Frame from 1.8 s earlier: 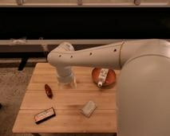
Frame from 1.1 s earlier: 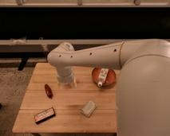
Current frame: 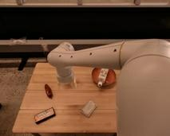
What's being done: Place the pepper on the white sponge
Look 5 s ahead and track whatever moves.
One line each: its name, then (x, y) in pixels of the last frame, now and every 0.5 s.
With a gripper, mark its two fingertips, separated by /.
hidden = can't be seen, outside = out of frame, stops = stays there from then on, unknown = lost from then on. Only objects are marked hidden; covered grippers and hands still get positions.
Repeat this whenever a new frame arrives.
dark red pepper: (48, 91) (48, 91) (48, 91) (48, 91) (48, 91) (48, 91) (48, 91) (48, 91) (48, 91) (49, 91) (54, 87)
robot's right gripper: (59, 89)/(76, 88) (59, 89)/(76, 88) (58, 88)/(74, 86) (44, 86)/(60, 82) (40, 91)/(55, 85) (41, 93)/(55, 87) (42, 93)/(56, 87) (42, 94)/(55, 88) (42, 94)/(52, 90) (47, 93)/(48, 93) (52, 95)/(53, 94)

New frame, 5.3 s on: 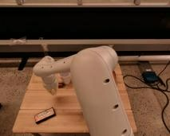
dark red pepper: (57, 85) (57, 85) (57, 85) (57, 85) (57, 85) (57, 85) (57, 85) (56, 86) (54, 88) (54, 92) (59, 95)
robot's right gripper: (52, 95)/(56, 93) (44, 94)/(58, 87) (41, 92)/(56, 82) (39, 92)/(53, 81) (40, 91)/(53, 80) (44, 88)/(57, 78) (46, 89)/(58, 79) (48, 92)/(60, 82) (51, 92)/(55, 87) (51, 94)/(52, 93) (56, 96)/(57, 95)

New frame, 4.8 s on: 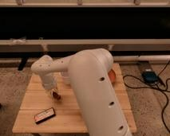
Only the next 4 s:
dark red pepper: (55, 94) (65, 97) (76, 101) (84, 103) (88, 105) (88, 106) (88, 108) stops
robot's right gripper: (53, 96)/(54, 95) (61, 97)/(62, 96) (72, 99)/(73, 99) (82, 101)/(83, 100) (85, 104)/(88, 103) (81, 107)/(94, 102) (81, 107)/(95, 102) (82, 107)/(96, 102) (80, 102)/(95, 97)

